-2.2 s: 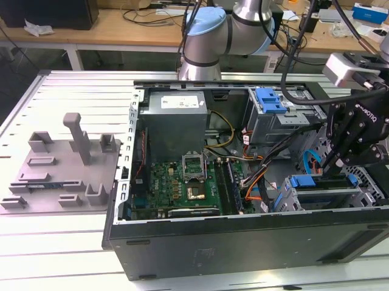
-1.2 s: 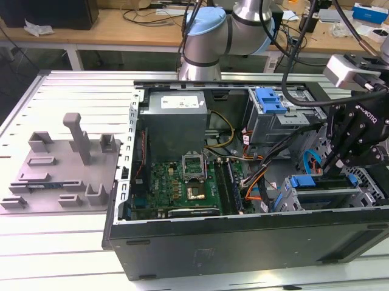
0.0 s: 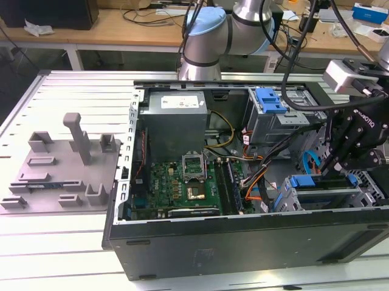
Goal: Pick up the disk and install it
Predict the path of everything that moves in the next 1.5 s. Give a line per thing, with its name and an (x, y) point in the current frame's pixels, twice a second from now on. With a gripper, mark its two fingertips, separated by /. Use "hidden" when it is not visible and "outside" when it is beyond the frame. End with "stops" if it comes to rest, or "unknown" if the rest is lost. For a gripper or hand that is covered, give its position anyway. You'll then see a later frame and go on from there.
gripper: (328, 172)/(329, 175) (325, 175)/(327, 177) (329, 166)/(333, 173) (337, 157)/(340, 161)

